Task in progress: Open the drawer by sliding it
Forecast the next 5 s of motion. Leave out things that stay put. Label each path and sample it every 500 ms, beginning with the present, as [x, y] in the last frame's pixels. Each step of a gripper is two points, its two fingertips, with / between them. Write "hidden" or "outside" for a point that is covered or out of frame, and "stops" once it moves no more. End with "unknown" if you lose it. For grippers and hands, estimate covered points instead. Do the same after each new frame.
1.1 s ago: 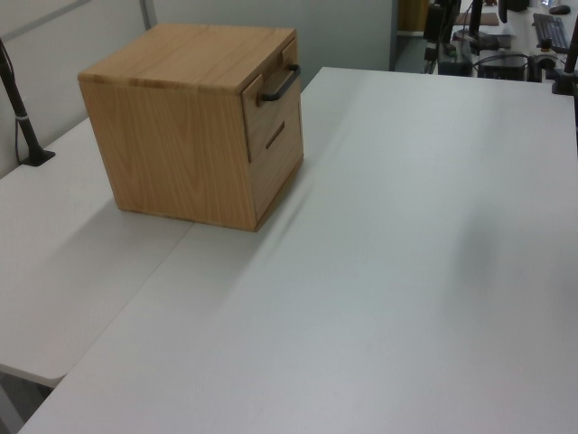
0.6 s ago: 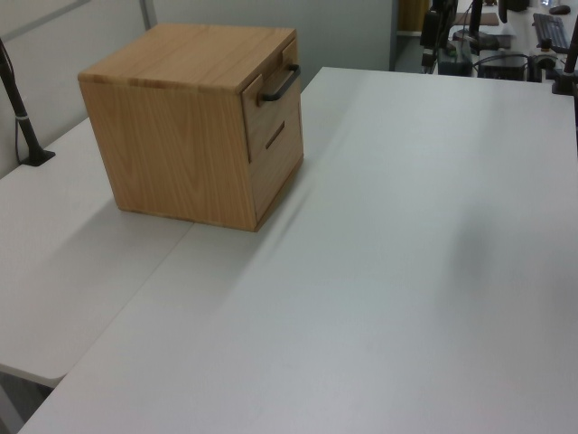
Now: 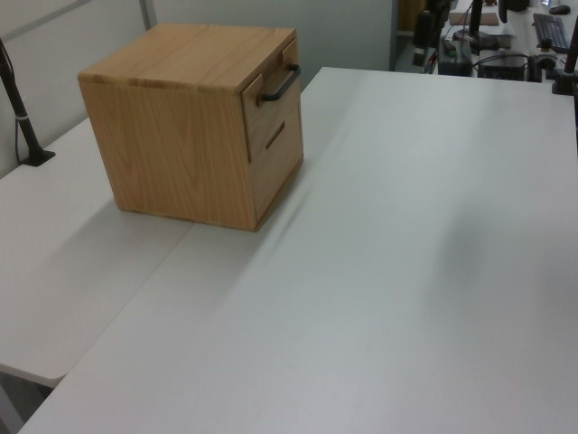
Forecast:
wooden drawer with black handle: [221, 95] [221, 95] [221, 95] [221, 95] [224, 95] [249, 98] [299, 103] [329, 106] stops
gripper: [432, 48]/[418, 65] [377, 55]/[341, 47] [320, 76]/[294, 57] [298, 85]/[282, 71] [290, 89]/[284, 83] [316, 91]/[309, 87] [385, 97]/[377, 96] [411, 99]/[402, 99] [434, 71]/[404, 71] [460, 26]/[433, 35] [453, 29]/[442, 49]

